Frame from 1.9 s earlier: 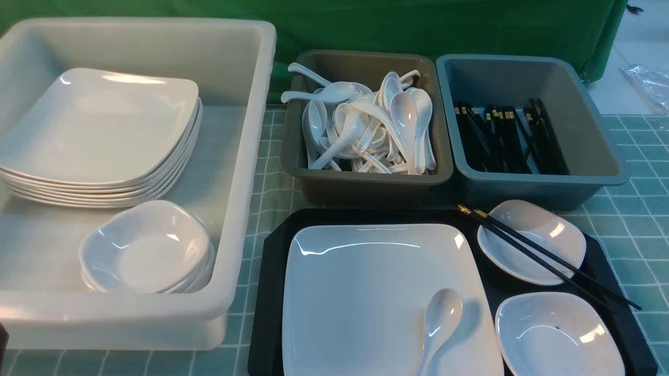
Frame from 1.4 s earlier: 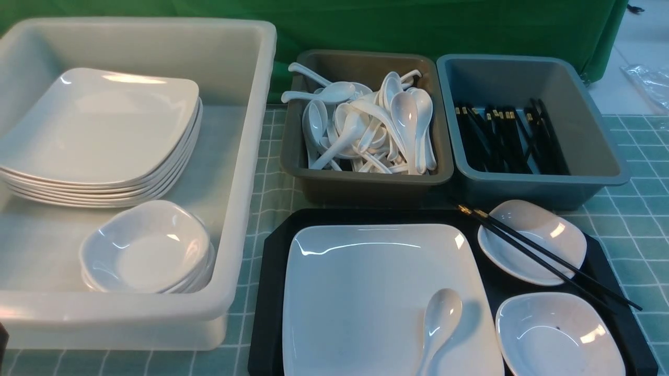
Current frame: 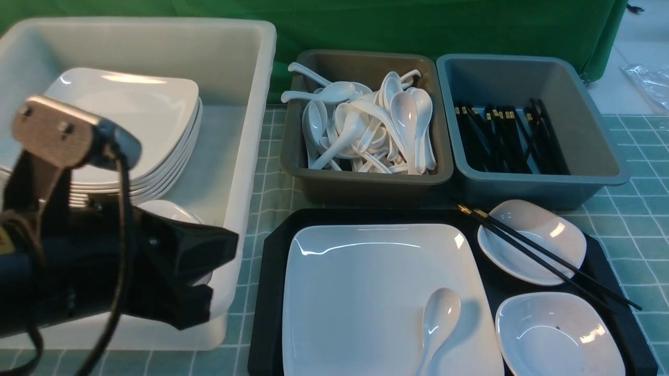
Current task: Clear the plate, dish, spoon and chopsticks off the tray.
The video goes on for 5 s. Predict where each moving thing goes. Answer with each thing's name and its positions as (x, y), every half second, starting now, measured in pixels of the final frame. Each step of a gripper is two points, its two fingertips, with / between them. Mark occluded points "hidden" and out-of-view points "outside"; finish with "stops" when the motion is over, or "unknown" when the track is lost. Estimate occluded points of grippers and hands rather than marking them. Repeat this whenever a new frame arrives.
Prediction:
pair of black chopsticks: (548, 258) (548, 258) (548, 258) (548, 258) (547, 262) (536, 177) (525, 96) (522, 119) (518, 142) stops
robot's left gripper: (223, 243)/(225, 244) (241, 245)/(243, 246) (223, 256)/(225, 257) (193, 278)/(194, 280) (193, 279)/(194, 280) (191, 267)/(192, 268) (170, 186)/(172, 188) (177, 205)/(179, 207) (179, 224)/(181, 226) (181, 232)/(183, 234) (183, 240)/(185, 242)
robot's right gripper: outside outside (563, 237)/(568, 233) (521, 261)/(549, 237) (511, 267)/(533, 247) (531, 266)/(536, 260) (506, 50)/(514, 50) (516, 88)/(549, 90) (545, 184)/(562, 171) outside/(549, 361) outside/(552, 351)

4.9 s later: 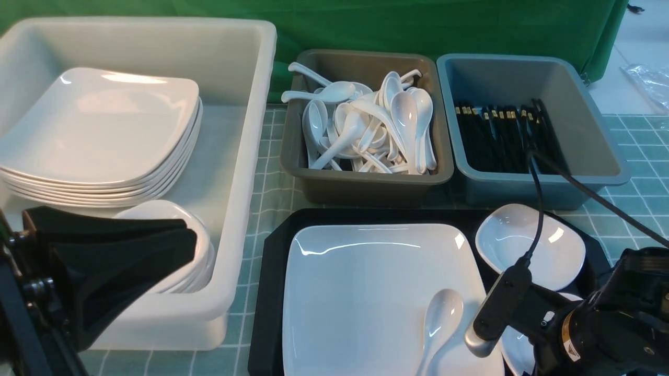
small white dish: (530, 248) (531, 241) (531, 241) (531, 241) (531, 241) (531, 241) (531, 241) (531, 241) (531, 241) (357, 206) (183, 171)
small white dish: (559, 341) (569, 333) (482, 218) (259, 181) (143, 209) (144, 237) (141, 247) stops
robot's left gripper: (183, 240)/(184, 242) (184, 243)/(185, 245) (181, 239)/(183, 241) outside outside outside outside outside outside (4, 290)/(6, 292) outside
robot's right gripper: outside/(553, 351) outside/(542, 361) (532, 259)/(536, 254) (218, 181)/(221, 174) (116, 244)/(118, 238) (127, 269)/(150, 221) (437, 220)/(445, 205) (533, 290)/(554, 261) (509, 285)/(526, 258) (519, 279)/(522, 274) (196, 172)/(200, 167)

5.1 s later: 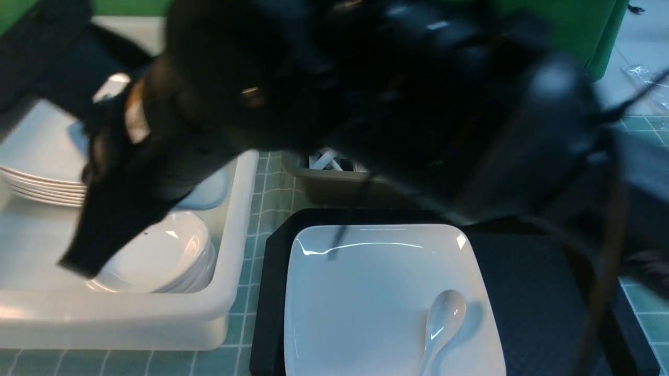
small white dish: (148, 164) (140, 240) stops
white soup spoon: (441, 335) hidden (441, 335) (441, 335) (441, 335) (441, 335) (445, 310) (396, 147) (339, 92) (324, 119) (321, 124)
robot's left gripper: outside outside outside (219, 316)/(221, 318) outside (415, 354)/outside (420, 365)/(424, 370) (394, 106)/(400, 109) (332, 72)/(347, 77) (340, 92)/(345, 97) (295, 363)/(295, 375)
robot's right gripper: (110, 193)/(114, 187) (83, 280)/(95, 258) (88, 236)/(116, 196) (488, 266)/(493, 261) outside outside outside outside outside stops

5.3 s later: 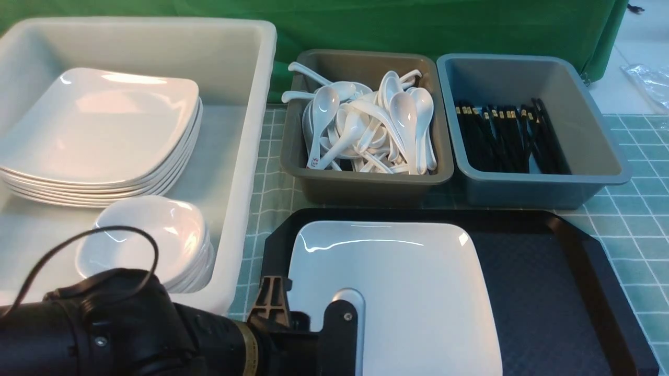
white square plate: (389, 307) (389, 307) (392, 303) (394, 305) (405, 295) (298, 179) (99, 102) (86, 114) (91, 120) (97, 123) (98, 123)
robot's left gripper: (313, 347)/outside (306, 359)/outside (319, 355)/outside outside (353, 342)/(352, 347) (272, 202)/(273, 207) (96, 123)/(98, 126) (109, 118)/(109, 120) (123, 136)/(127, 144) (98, 128)/(134, 163) (73, 43)/(75, 44)
robot's right gripper: outside outside outside outside outside outside (642, 264)/(643, 262) (638, 276)/(640, 273) (638, 277)/(641, 273) (636, 282)/(639, 278) (635, 288)/(640, 283)

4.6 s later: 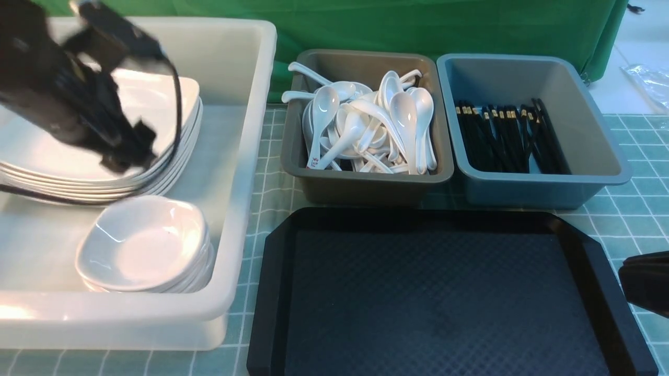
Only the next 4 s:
robot's left gripper: (98, 125)/(140, 156) (40, 64)/(42, 65) (71, 254)/(72, 255) (114, 343)/(115, 344) (118, 359)/(119, 360) (117, 359)/(119, 360) (115, 356)/(117, 357) outside outside
robot's right gripper: (636, 283)/(640, 277) (635, 289)/(640, 283) (633, 290)/(641, 282) outside outside outside stops

